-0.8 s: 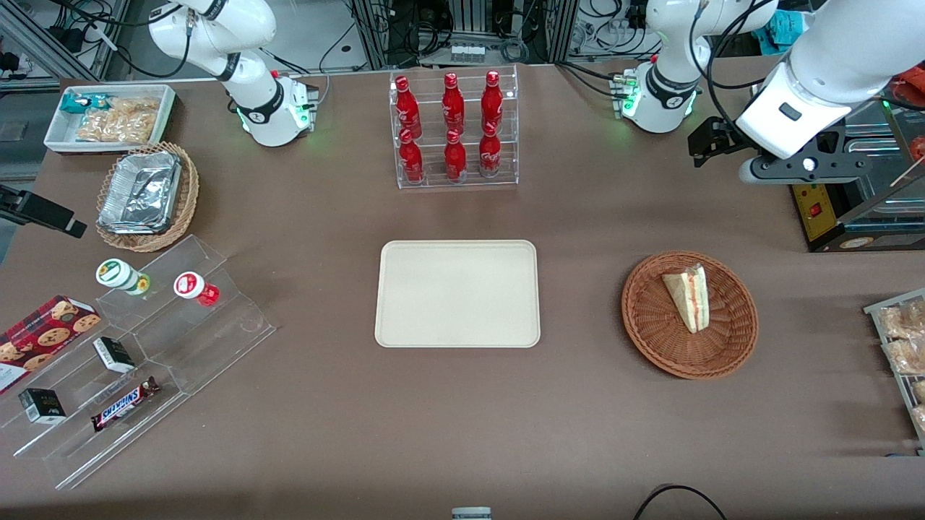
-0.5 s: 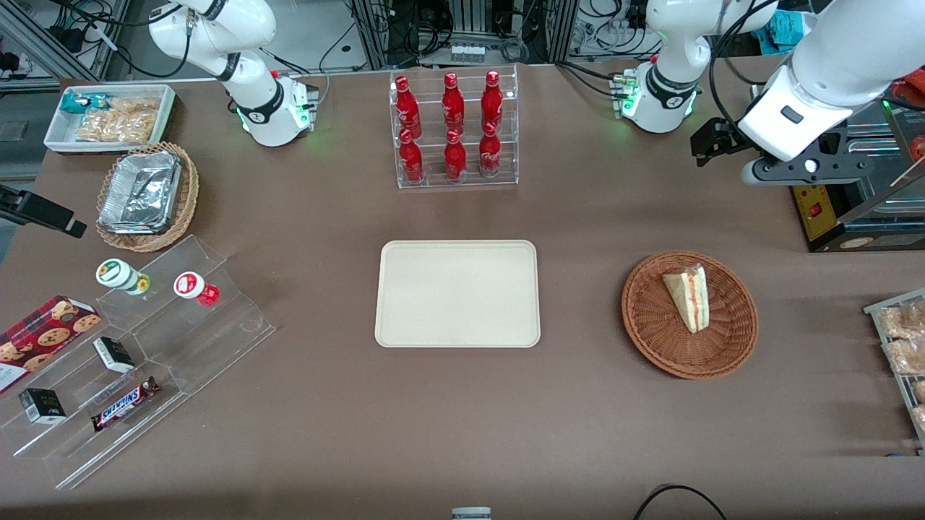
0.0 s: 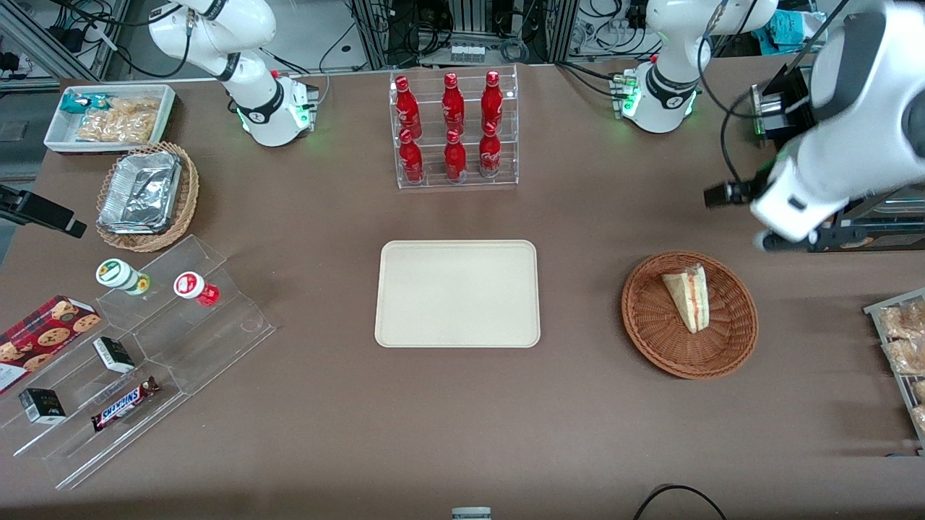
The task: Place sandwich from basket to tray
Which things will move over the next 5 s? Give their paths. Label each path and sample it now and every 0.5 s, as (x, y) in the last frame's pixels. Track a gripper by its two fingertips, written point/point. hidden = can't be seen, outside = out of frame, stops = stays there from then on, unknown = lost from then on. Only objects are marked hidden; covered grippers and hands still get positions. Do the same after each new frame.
wrapped triangular sandwich: (688, 296) (688, 296) (688, 296) (682, 296) (676, 296) (602, 279) (513, 276) (471, 285) (462, 287) stops
gripper: (714, 204)/(768, 198) (690, 269)/(727, 251) (679, 282)/(712, 262) (673, 291)/(700, 275) (683, 291)/(691, 287) (604, 249)/(613, 248) (501, 250)/(508, 248) (461, 269)/(479, 265) (459, 280)/(497, 270) (575, 251)/(627, 241) (672, 208)/(729, 198)

